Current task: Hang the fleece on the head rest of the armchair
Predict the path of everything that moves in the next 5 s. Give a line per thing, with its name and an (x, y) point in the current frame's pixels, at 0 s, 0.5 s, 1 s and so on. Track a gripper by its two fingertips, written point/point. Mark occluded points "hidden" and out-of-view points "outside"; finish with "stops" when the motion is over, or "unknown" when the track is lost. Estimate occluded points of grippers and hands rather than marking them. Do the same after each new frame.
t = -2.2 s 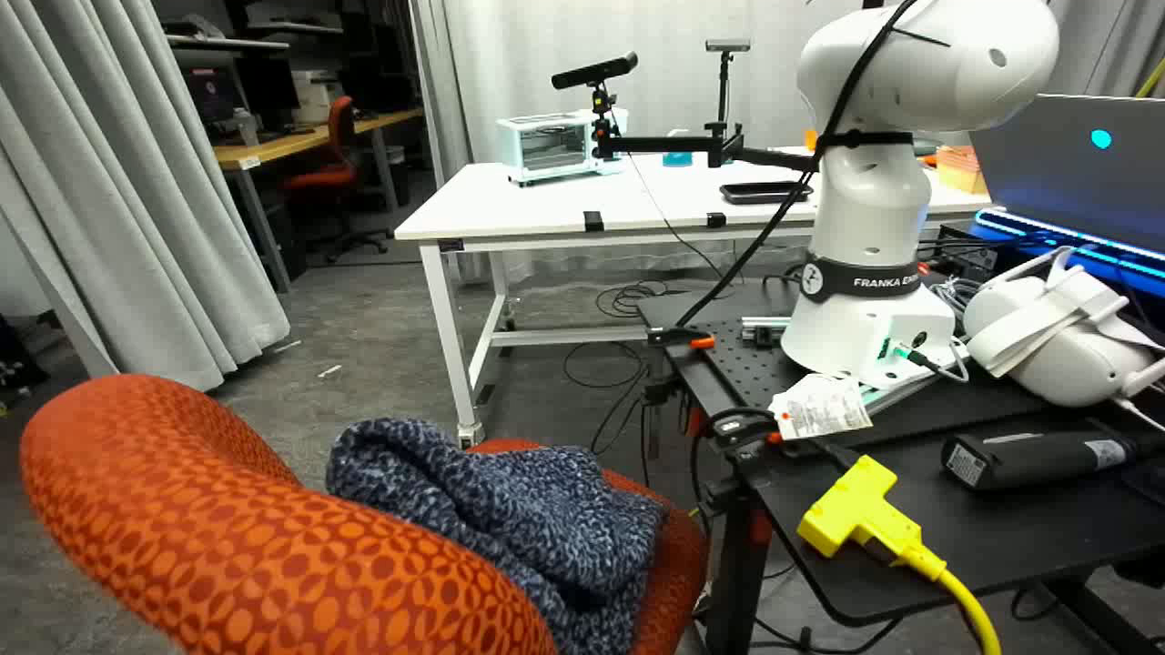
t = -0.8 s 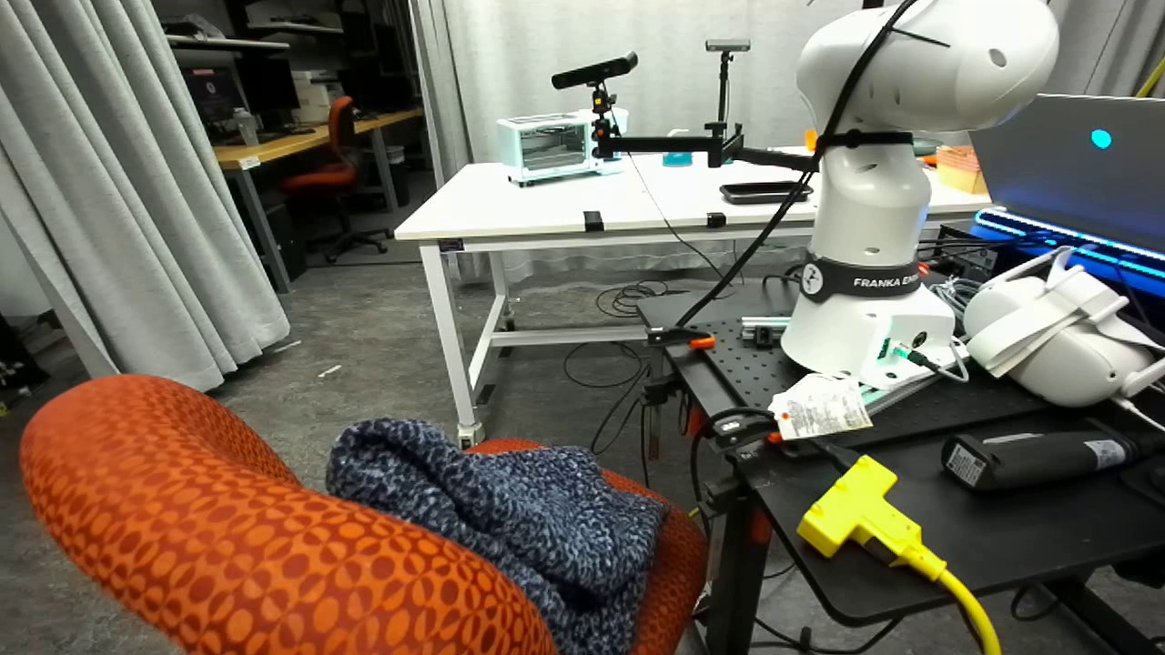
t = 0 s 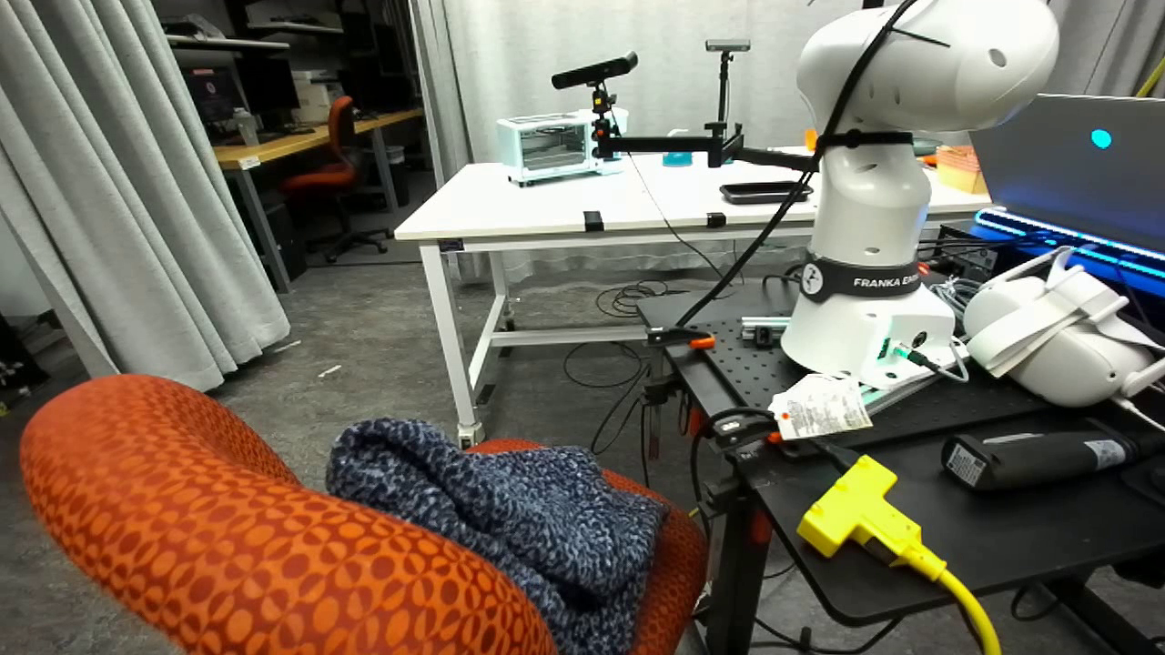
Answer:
gripper: outside outside (521, 46)/(509, 56) (471, 144)/(445, 170) (466, 146)/(438, 172) (444, 191)/(410, 221) (420, 292)/(384, 335) (409, 374)/(378, 433) (405, 379)/(374, 439) (391, 396)/(358, 456) (393, 421)/(357, 478)

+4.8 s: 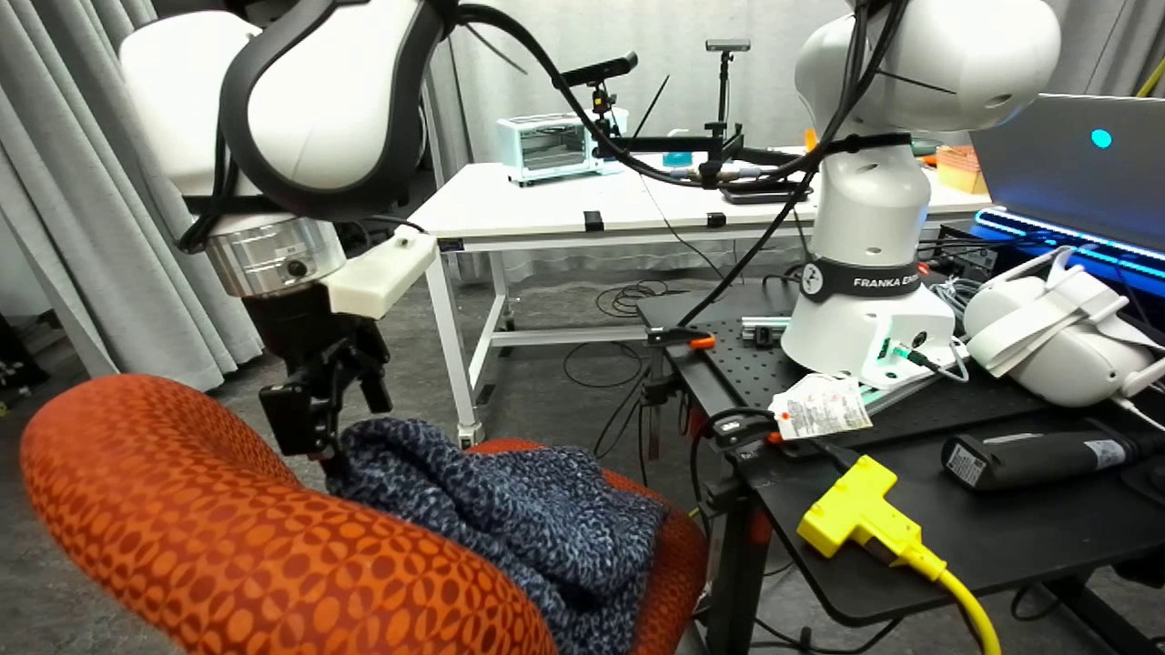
dark blue speckled fleece: (506, 528) (507, 526) (507, 524) (506, 519) (479, 468) (436, 380) (386, 293) (335, 268) (294, 306) (261, 391) (233, 464)
gripper: (381, 410)/(343, 469) (416, 444)/(384, 499) (415, 474)/(398, 501) (420, 453)/(417, 458) (429, 337)/(426, 340) (365, 146)/(361, 147) outside outside outside outside outside

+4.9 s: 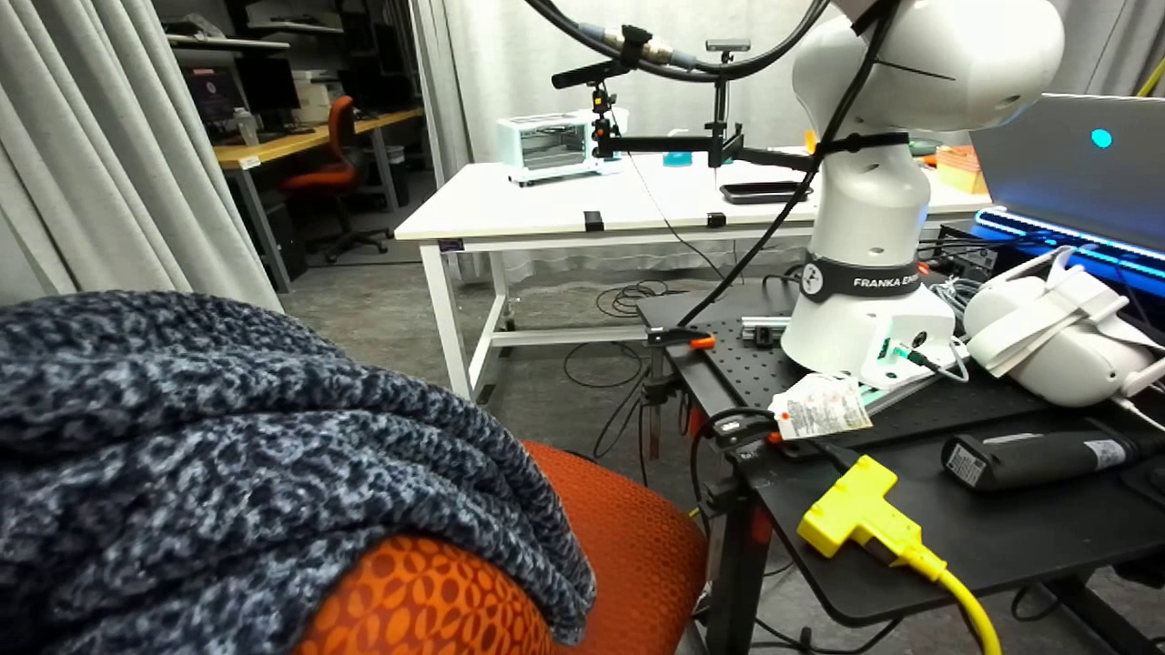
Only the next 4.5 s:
gripper: outside outside outside (174, 230)/(103, 277) (322, 215)/(293, 252) (397, 230)/(389, 261) (465, 245)/(477, 273) stops

